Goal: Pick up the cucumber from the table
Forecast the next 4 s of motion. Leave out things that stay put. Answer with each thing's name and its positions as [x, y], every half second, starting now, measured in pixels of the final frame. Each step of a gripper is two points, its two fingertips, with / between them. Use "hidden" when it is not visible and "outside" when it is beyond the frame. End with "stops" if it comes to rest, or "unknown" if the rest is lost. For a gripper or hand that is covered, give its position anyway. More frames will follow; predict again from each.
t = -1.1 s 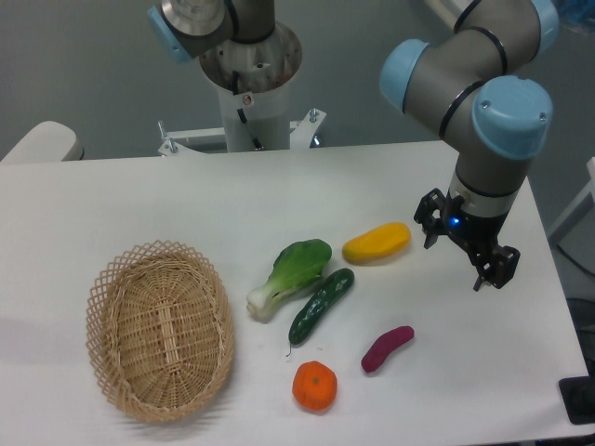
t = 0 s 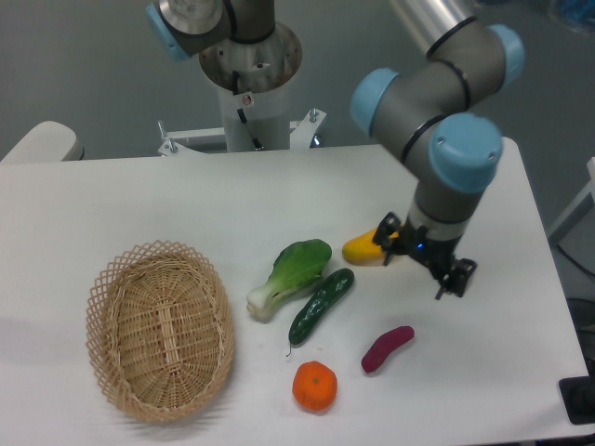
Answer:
dark green cucumber: [321, 305] [321, 305] [321, 305] [321, 305] [321, 305] [324, 306] [344, 306] [400, 287] [461, 247]
gripper: [441, 293]/[393, 262] [389, 311]/[340, 293] [347, 315]/[301, 296] [342, 323]/[298, 303] [335, 320]/[298, 303] [323, 313]/[313, 307] [338, 315]/[330, 312] [402, 293]/[392, 288] [473, 247]/[463, 242]

